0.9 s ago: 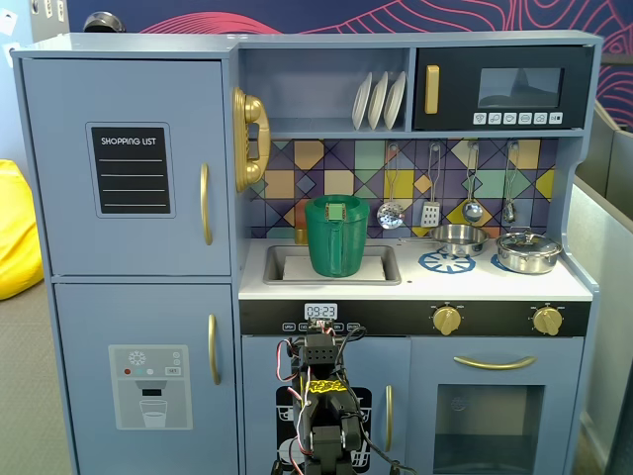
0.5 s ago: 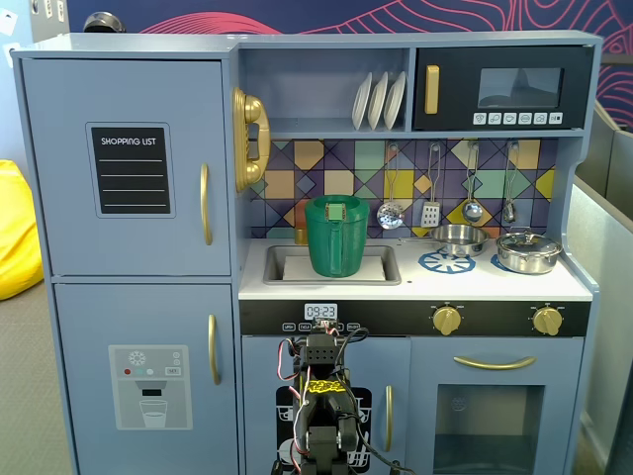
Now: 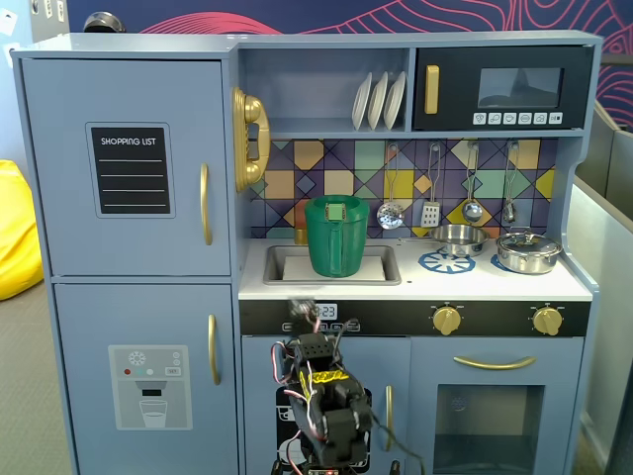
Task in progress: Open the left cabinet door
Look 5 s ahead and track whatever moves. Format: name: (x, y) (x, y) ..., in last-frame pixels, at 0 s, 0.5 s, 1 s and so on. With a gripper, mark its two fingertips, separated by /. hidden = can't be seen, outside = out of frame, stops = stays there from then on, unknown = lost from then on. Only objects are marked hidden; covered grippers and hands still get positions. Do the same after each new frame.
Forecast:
blue cabinet door with shopping list: (132, 168) (132, 168) (132, 168) (131, 169) (129, 172) (122, 179) (122, 178) (121, 179) (105, 185) (96, 189) (96, 189)
gripper: (307, 390)/(306, 390) (243, 279)/(238, 281) (221, 233)/(213, 235) (212, 213)/(204, 216) (177, 211)/(168, 216) (170, 222)/(162, 228) (222, 214)/(214, 218) (236, 214)/(228, 217) (192, 223)/(186, 228) (287, 277)/(281, 278) (329, 412)/(327, 412)

